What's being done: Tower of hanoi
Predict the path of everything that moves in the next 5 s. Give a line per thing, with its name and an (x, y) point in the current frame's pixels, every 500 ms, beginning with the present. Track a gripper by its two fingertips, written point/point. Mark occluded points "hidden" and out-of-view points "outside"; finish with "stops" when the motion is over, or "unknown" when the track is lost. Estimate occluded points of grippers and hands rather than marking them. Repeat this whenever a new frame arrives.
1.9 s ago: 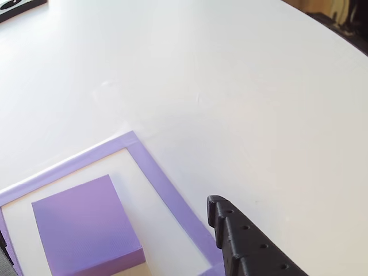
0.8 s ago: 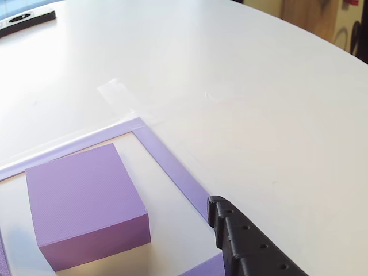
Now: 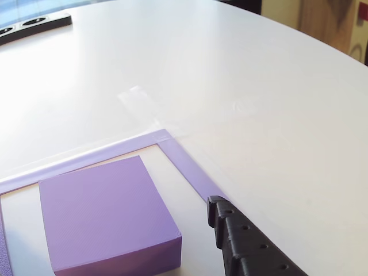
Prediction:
large purple block: (109, 220) (116, 227) (116, 220) (124, 213) (143, 206) (147, 204) stops
small blue cube: hidden hidden hidden hidden hidden hidden hidden hidden hidden (256, 187) (307, 220)
green block: hidden hidden hidden hidden hidden hidden hidden hidden hidden (246, 185) (291, 217)
black robot gripper: (0, 239)/(214, 198) (0, 239)/(214, 198) (0, 227)/(214, 198) (18, 215)/(214, 198) (64, 204)/(215, 198) (74, 202)/(215, 198) stops

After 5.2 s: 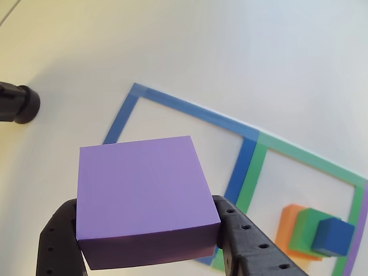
large purple block: (147, 204) (147, 204) (147, 204) (147, 204) (147, 204) (156, 222) (165, 240) (174, 258) (127, 195) (80, 133) (50, 114)
small blue cube: (333, 237) (359, 266) hidden hidden hidden hidden hidden hidden hidden (183, 116) (160, 98)
green block: (314, 233) (345, 259) (358, 250) hidden hidden hidden hidden hidden hidden (176, 120) (155, 104)
black robot gripper: (74, 202)/(215, 198) (74, 202)/(215, 198) (74, 202)/(215, 198) (74, 202)/(215, 198) (74, 202)/(215, 198) (68, 203)/(215, 198) (63, 203)/(214, 198) (58, 204)/(214, 198) (113, 203)/(214, 198) (169, 202)/(213, 198) (101, 201)/(214, 198)

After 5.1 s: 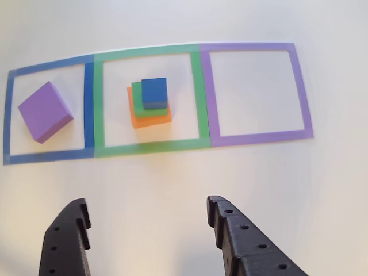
large purple block: (45, 112) (18, 176) hidden hidden hidden hidden hidden (3, 243) (5, 232) (7, 228) (14, 248)
small blue cube: (155, 94) (136, 156) (99, 181) (77, 191) (87, 186) (121, 211) (148, 221) (169, 223) (179, 215) (181, 212) (181, 212)
green block: (149, 99) (131, 164) (98, 194) (77, 210) (86, 209) (116, 232) (139, 241) (156, 244) (165, 234) (172, 232) (189, 262)
black robot gripper: (81, 201)/(214, 198) (33, 211)/(214, 198) (18, 214)/(214, 198) (14, 214)/(214, 198) (14, 214)/(214, 198) (14, 214)/(214, 198) (43, 208)/(214, 198) (80, 201)/(214, 198) (121, 199)/(215, 198) (141, 199)/(215, 198) (144, 199)/(215, 198)

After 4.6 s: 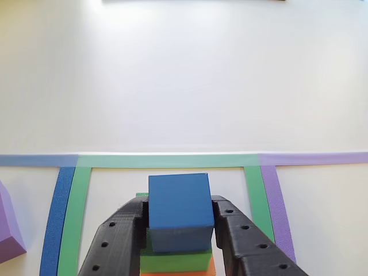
large purple block: (7, 227) (16, 253) (60, 169) (114, 79) (142, 104) (156, 177) (164, 221) (166, 217) (166, 218) (163, 256) (121, 193)
small blue cube: (181, 212) (181, 212) (181, 212) (181, 212) (181, 212) (181, 212) (181, 212) (180, 211) (179, 211) (172, 262) (123, 196)
green block: (174, 232) (193, 269) (201, 184) (238, 104) (296, 157) (339, 227) (362, 266) hidden hidden hidden (243, 204)
black robot gripper: (144, 199)/(215, 198) (144, 199)/(215, 198) (144, 199)/(215, 198) (144, 199)/(215, 198) (144, 199)/(215, 198) (144, 199)/(215, 198) (144, 199)/(215, 198) (128, 199)/(215, 198) (81, 201)/(215, 198) (87, 200)/(214, 198) (163, 201)/(213, 198)

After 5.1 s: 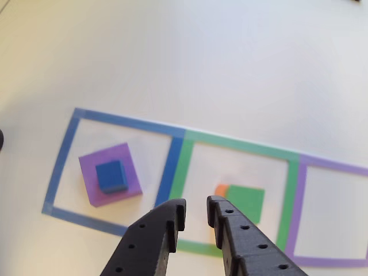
large purple block: (110, 175) (69, 179) (28, 184) (2, 197) hidden hidden hidden hidden hidden hidden (1, 243)
green block: (243, 204) (185, 186) (127, 168) (89, 170) (92, 197) (108, 213) (101, 217) (111, 222) (135, 217) (149, 217) (159, 218)
black robot gripper: (181, 201)/(213, 198) (118, 206)/(214, 198) (55, 211)/(214, 198) (11, 215)/(214, 198) (9, 216)/(214, 198) (9, 216)/(214, 198) (9, 216)/(214, 198) (9, 216)/(214, 198) (9, 216)/(214, 198) (50, 209)/(214, 198) (102, 199)/(214, 198)

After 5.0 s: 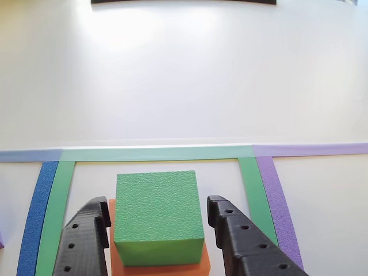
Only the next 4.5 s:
large purple block: (1, 243) (1, 240) (12, 251) (17, 260) (24, 217) hidden hidden hidden hidden hidden
small blue cube: hidden hidden (6, 263) (8, 270) (20, 220) hidden hidden hidden hidden hidden
green block: (159, 218) (169, 218) stops
black robot gripper: (102, 199)/(214, 198) (122, 198)/(214, 198) stops

